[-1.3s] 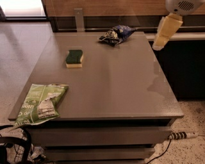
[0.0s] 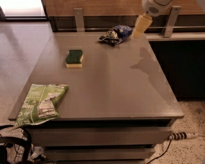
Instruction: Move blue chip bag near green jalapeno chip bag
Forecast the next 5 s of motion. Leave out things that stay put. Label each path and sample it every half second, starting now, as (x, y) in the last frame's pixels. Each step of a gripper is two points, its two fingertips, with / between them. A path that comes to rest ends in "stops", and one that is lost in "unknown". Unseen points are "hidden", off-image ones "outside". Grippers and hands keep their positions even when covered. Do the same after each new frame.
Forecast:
robot gripper: (135, 37)/(145, 5) (127, 40)/(136, 10) (118, 43)/(127, 15) (112, 43)/(122, 17) (110, 44)/(119, 18) (110, 45)/(119, 20) (110, 47)/(119, 22) (110, 48)/(119, 23) (111, 47)/(118, 26) (111, 45)/(116, 29) (111, 42)/(115, 30)

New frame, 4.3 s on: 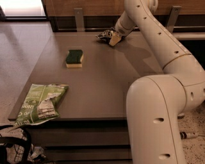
blue chip bag: (115, 35) (114, 35) (114, 34) (115, 32) (117, 31) (124, 27) (127, 26) (125, 30) (121, 35) (114, 39) (110, 47)
robot gripper: (111, 45)/(117, 29) (111, 43)/(116, 30) (112, 41)/(115, 30) (114, 38)/(117, 28) (116, 36)/(119, 26) (122, 33)/(125, 22) (126, 32)/(129, 21) (126, 36)/(129, 23) (123, 41)/(126, 26) (117, 46)/(119, 29) (113, 54)/(114, 35)

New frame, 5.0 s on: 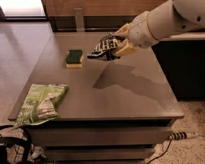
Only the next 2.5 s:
blue chip bag: (110, 47) (107, 57) (103, 64) (102, 64) (102, 77) (102, 89)
robot gripper: (113, 54)/(114, 35) (112, 63)/(110, 43) (109, 70)/(103, 49) (108, 70)/(102, 49) (109, 74)/(101, 49) (109, 77)/(100, 49)

